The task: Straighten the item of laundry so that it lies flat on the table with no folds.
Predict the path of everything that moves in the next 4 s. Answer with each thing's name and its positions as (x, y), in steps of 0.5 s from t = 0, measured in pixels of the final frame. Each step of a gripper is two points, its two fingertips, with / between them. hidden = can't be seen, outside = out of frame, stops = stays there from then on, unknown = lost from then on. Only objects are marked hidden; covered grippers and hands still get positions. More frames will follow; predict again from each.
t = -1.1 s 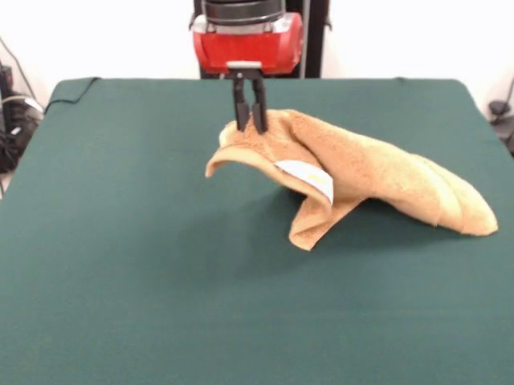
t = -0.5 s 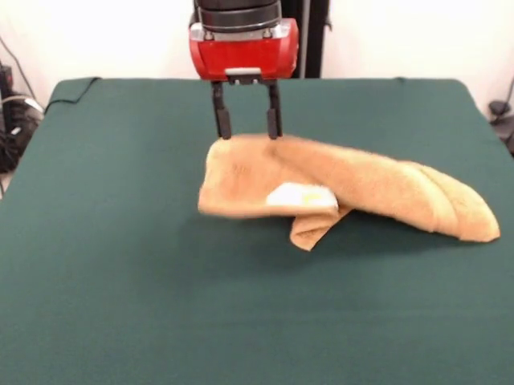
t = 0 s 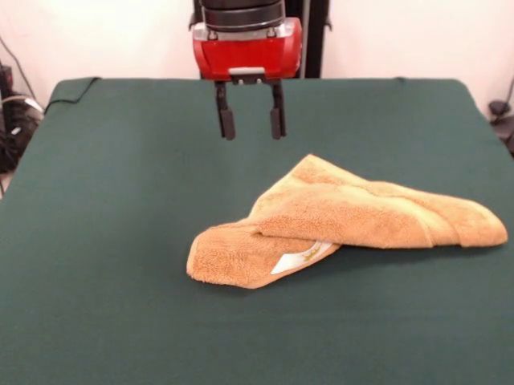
gripper: (278, 137)/(241, 138) (297, 138)/(260, 139) (354, 138)/(316, 140) (394, 141)/(357, 144) (354, 153)/(318, 156) (306, 152)/(272, 152) (312, 151)/(280, 151) (350, 154)/(319, 155) (331, 158)/(300, 159)

